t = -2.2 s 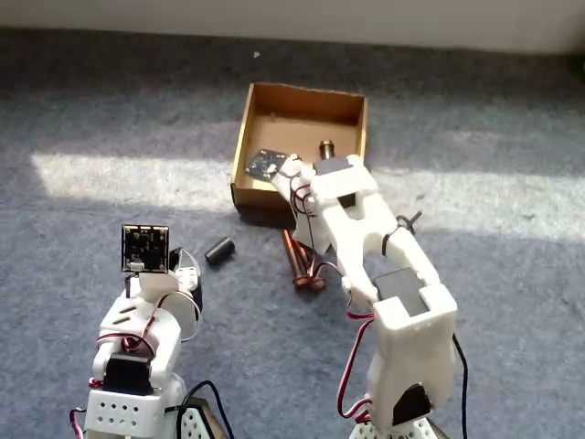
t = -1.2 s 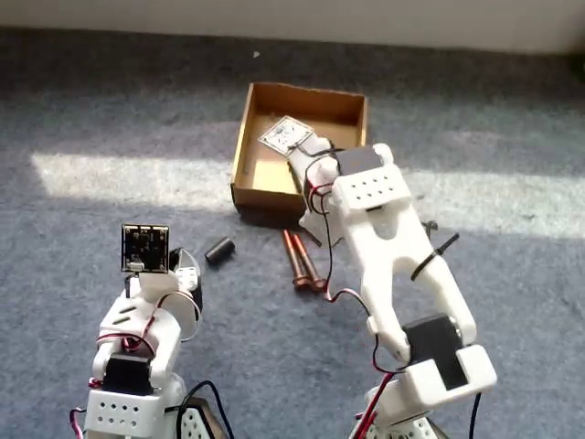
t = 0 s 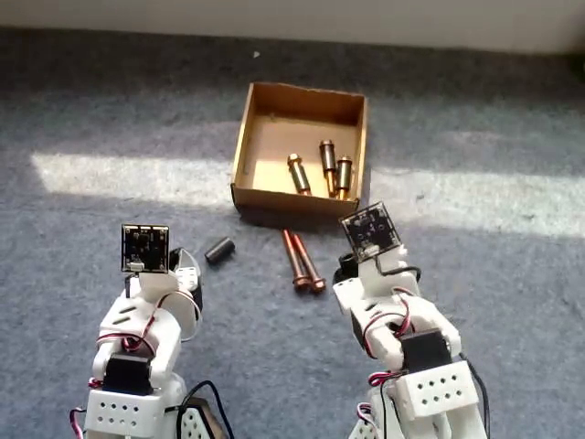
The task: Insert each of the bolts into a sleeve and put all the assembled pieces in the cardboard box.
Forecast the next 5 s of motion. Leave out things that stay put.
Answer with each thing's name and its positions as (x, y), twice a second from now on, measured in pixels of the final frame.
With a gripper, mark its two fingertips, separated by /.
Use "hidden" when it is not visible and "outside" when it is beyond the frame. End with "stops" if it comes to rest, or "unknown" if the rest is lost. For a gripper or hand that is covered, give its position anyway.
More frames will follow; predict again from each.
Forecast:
black sleeve: (349, 267) (367, 258) (391, 248) (406, 245) (420, 241) (422, 241) (422, 241) (425, 242) (428, 242) stops
copper bolt: (294, 261) (294, 261) (294, 261) (294, 261) (294, 261) (294, 261) (294, 261) (287, 264) (278, 267) stops
left gripper: (176, 250)/(183, 249) (154, 245)/(161, 245) (169, 210)/(174, 212) (217, 225)/(223, 229) (264, 240)/(273, 246) (276, 245)/(282, 260) (289, 252)/(292, 268) (298, 252)/(290, 271) (306, 251)/(286, 272) (310, 253)/(294, 269) (313, 250)/(304, 259)
right gripper: (340, 270)/(361, 263) (356, 256)/(378, 251) (378, 243)/(403, 241) (393, 240)/(418, 239) (407, 236)/(432, 237) (408, 235)/(434, 237) (409, 234)/(434, 237) (411, 234)/(437, 237) (415, 235)/(441, 238) stops

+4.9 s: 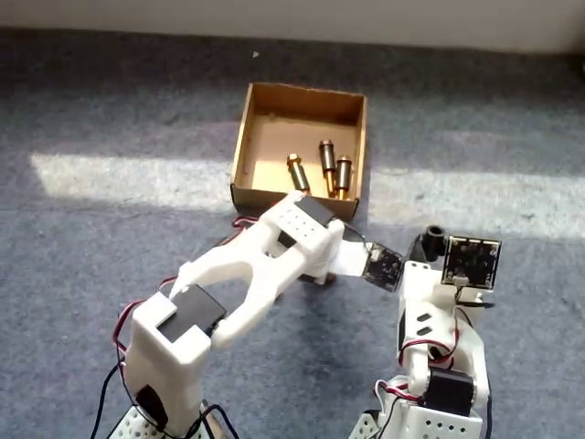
black sleeve: (432, 242) (430, 239) (425, 244) (425, 244) (425, 244) (418, 243) (380, 240) (342, 237) (325, 234) (317, 238) (311, 239)
copper bolt: (314, 258) hidden hidden (303, 191) hidden (282, 181) (280, 184) (277, 186) (279, 190) (292, 200) (296, 207)
left gripper: (312, 256)/(303, 265) (317, 225)/(312, 235) (322, 202)/(326, 211) (296, 180)/(309, 187) (280, 172)/(293, 179) (271, 181)/(285, 187) (269, 182)/(285, 186) (267, 183)/(284, 184) (269, 186)/(287, 185) (281, 195)/(299, 196) (285, 201)/(303, 203)
right gripper: (420, 235)/(445, 239) (417, 231)/(442, 235) (412, 237)/(438, 240) (412, 237)/(438, 240) (412, 237)/(438, 240) (405, 236)/(431, 238) (366, 234)/(391, 232) (328, 233)/(352, 227) (310, 231)/(335, 224) (304, 237)/(326, 226) (298, 239)/(317, 226)

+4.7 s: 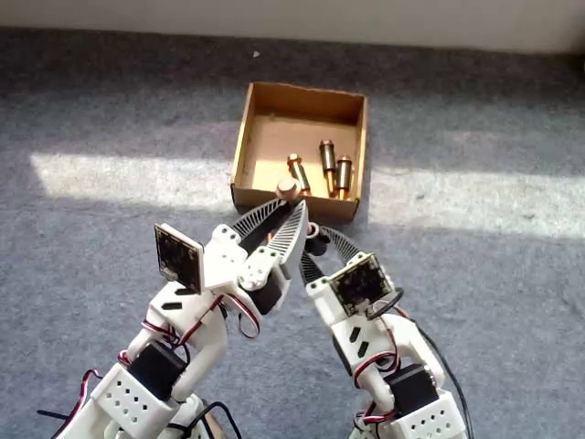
black sleeve: (314, 240) (309, 239) (308, 237) (306, 237) (309, 233) (329, 224) (355, 213) (359, 217) (359, 228) (351, 216) (330, 163)
copper bolt: (297, 204) (295, 209) (298, 212) (301, 219) (307, 223) (329, 220) (356, 210) (360, 214) (359, 224) (351, 212) (330, 158)
left gripper: (286, 198)/(304, 200) (284, 203)/(302, 205) (287, 206)/(304, 208) (290, 210)/(308, 213) (293, 213)/(311, 219) (293, 212)/(313, 222) (276, 207)/(292, 214) (205, 199)/(210, 200) (171, 210)/(176, 210) (173, 220)/(178, 220) (173, 220)/(178, 220)
right gripper: (302, 240)/(323, 227) (296, 239)/(314, 225) (296, 237)/(313, 223) (295, 236)/(313, 223) (299, 231)/(319, 221) (317, 218)/(340, 213) (342, 203)/(370, 203) (346, 209)/(373, 208) (346, 221)/(372, 219) (338, 209)/(364, 207) (317, 156)/(343, 154)

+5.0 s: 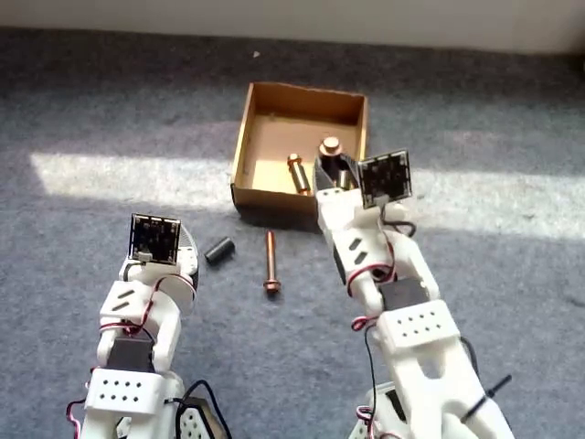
black sleeve: (330, 163) (329, 155) (328, 170) (321, 173) (314, 177) hidden (314, 177) stops
copper bolt: (330, 158) (329, 151) (328, 166) (322, 173) (317, 179) stops
left gripper: (173, 220)/(178, 220) (173, 222)/(178, 222) (174, 225)/(179, 225) (154, 222)/(160, 222) (134, 220)/(141, 219) (126, 218)/(133, 218) stops
right gripper: (317, 156)/(343, 154) (317, 151)/(341, 149) (316, 167)/(339, 165) (319, 169)/(343, 165) (321, 172)/(347, 166) (276, 212)/(302, 203) (220, 241)/(248, 228) (207, 255)/(237, 240) (214, 261)/(236, 247) (223, 264)/(238, 251) (251, 250)/(268, 239)

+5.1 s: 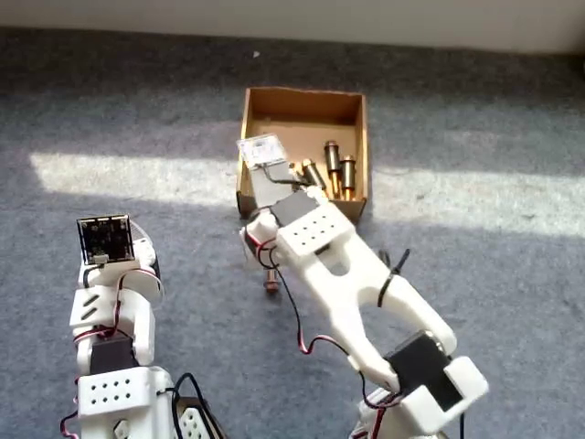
black sleeve: hidden hidden hidden (372, 258) (382, 257) (391, 256) (396, 257) (402, 257) stops
copper bolt: (271, 262) (271, 262) (271, 262) (271, 262) (271, 262) (271, 262) (271, 262) (271, 262) (271, 262) (271, 262) (258, 263)
left gripper: (122, 219)/(129, 218) (125, 218)/(133, 217) (129, 218)/(137, 217) (143, 225)/(151, 225) (173, 243)/(180, 246) (198, 252)/(208, 256) (218, 247)/(235, 250) (237, 242)/(262, 244) (250, 246)/(277, 247) (260, 253)/(279, 253) (254, 250)/(267, 253)
right gripper: (258, 247)/(275, 236) (297, 252)/(316, 244) (336, 257)/(356, 251) (363, 259)/(384, 256) (373, 257)/(394, 255) (381, 256)/(402, 255) (386, 256)/(408, 256) (392, 256)/(413, 256) stops

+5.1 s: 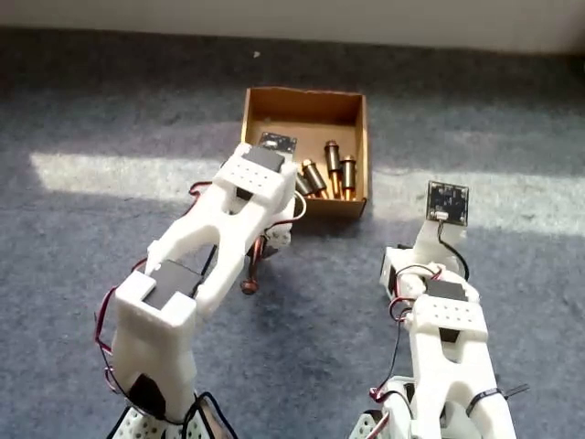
copper bolt: (254, 263) (243, 258) (235, 237) (234, 231) (233, 235) (231, 240) (230, 241) (230, 241) (230, 241) (230, 241) (231, 236)
left gripper: (250, 249)/(263, 252) (231, 249)/(242, 244) (214, 240)/(217, 233) (210, 238)/(212, 230) (208, 244)/(224, 226) (204, 251)/(240, 221) (189, 233)/(248, 233) (191, 224)/(234, 256) (213, 227)/(236, 265) (232, 231)/(242, 267) (233, 228)/(239, 254)

